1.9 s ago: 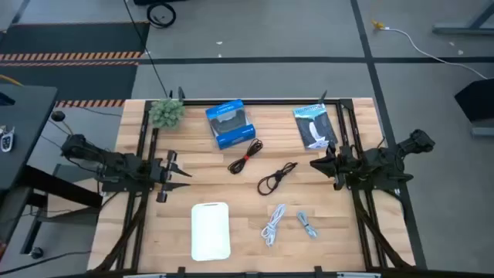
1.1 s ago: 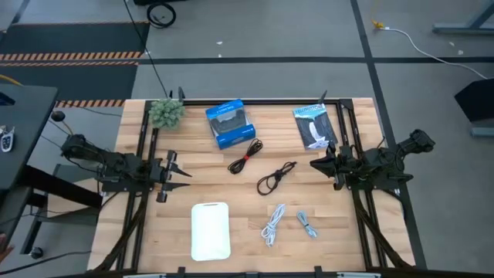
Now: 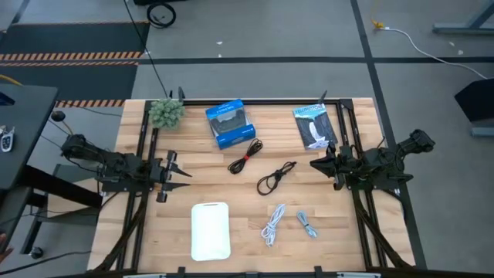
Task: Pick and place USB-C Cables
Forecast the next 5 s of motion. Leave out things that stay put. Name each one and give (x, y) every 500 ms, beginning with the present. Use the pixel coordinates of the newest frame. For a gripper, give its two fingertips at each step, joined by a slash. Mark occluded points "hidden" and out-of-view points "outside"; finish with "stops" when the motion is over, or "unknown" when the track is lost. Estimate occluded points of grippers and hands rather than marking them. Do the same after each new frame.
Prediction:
right gripper: (310, 162)/(310, 164) (310, 162)/(310, 164) (310, 162)/(310, 164) (310, 162)/(310, 164) (310, 162)/(310, 164) (310, 162)/(310, 164) (310, 162)/(310, 164) (311, 160)/(312, 162) (316, 154)/(316, 155) (310, 160)/(310, 162) (292, 179)/(293, 182)

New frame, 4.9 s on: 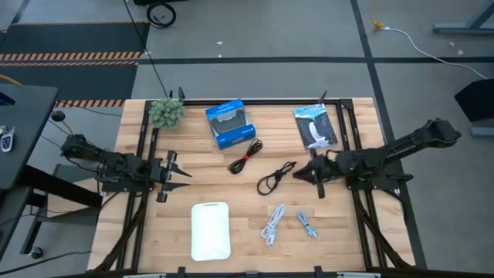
white bundled cable: (272, 225) (272, 225) (272, 225) (272, 225) (268, 225) (243, 235) (225, 226) (214, 249) (212, 242) (210, 236) (211, 235)
right gripper: (293, 174)/(293, 176) (289, 201)/(293, 206) (277, 212)/(284, 219) (268, 221)/(276, 227) (267, 222)/(271, 225) (242, 226)/(245, 230) (223, 216)/(228, 220) (213, 240)/(218, 244) (211, 234)/(216, 238) (210, 228)/(214, 231) (212, 216)/(218, 221)

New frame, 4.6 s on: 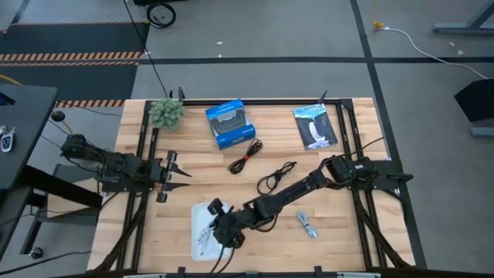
black cable with red tie: (245, 157) (245, 157) (245, 157) (245, 157) (245, 157) (245, 157) (243, 159) (230, 173) (215, 206) (211, 221) (211, 232)
right gripper: (209, 226)/(214, 230) (213, 213)/(219, 219) (217, 201)/(224, 208) (226, 182)/(234, 190) (242, 154)/(251, 162) (244, 154)/(250, 159) (242, 156)/(246, 160) (229, 170)/(232, 174) (215, 202)/(218, 207) (211, 219)/(213, 224) (209, 230)/(211, 234)

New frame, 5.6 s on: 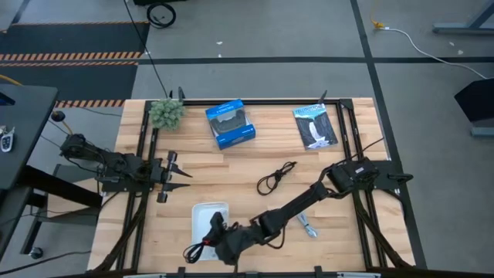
black cable with red tie: (204, 243) (211, 238) (209, 235) (207, 233) stops
right gripper: (203, 239)/(206, 244) (210, 232)/(214, 236) (227, 218)/(231, 225) (244, 205)/(248, 214) (261, 192)/(266, 203) (279, 208)/(283, 219) (304, 219)/(303, 230) (310, 219)/(303, 228) stops

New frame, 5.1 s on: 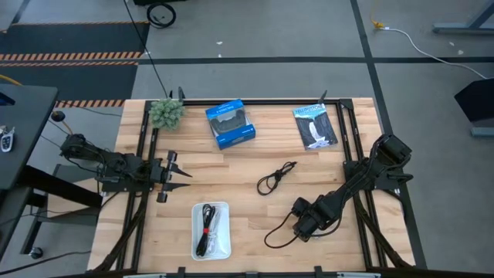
small gray-blue cable: hidden hidden hidden hidden hidden (254, 220) (237, 242) (222, 239) (222, 230) stops
right gripper: (310, 222)/(305, 226) (307, 220)/(302, 224) (305, 218)/(300, 222) (300, 215)/(296, 220) (287, 212)/(283, 217) (256, 215)/(253, 221) (230, 236)/(228, 242) (216, 233)/(210, 240) (217, 224)/(211, 229) (217, 223)/(215, 230) (216, 222)/(218, 231)

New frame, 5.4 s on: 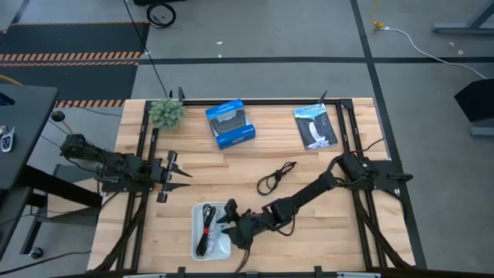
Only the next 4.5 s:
black looped cable: (276, 178) (276, 178) (276, 178) (276, 178) (272, 179) (253, 189) (232, 211) (217, 231) (213, 234) (215, 228)
right gripper: (216, 222)/(221, 232) (253, 209)/(257, 221) (268, 183)/(272, 194) (276, 172)/(279, 181) (273, 175)/(275, 179) (252, 186)/(253, 190) (228, 205)/(229, 209) (213, 222)/(215, 226) (210, 226)/(213, 232) (212, 219)/(218, 227)

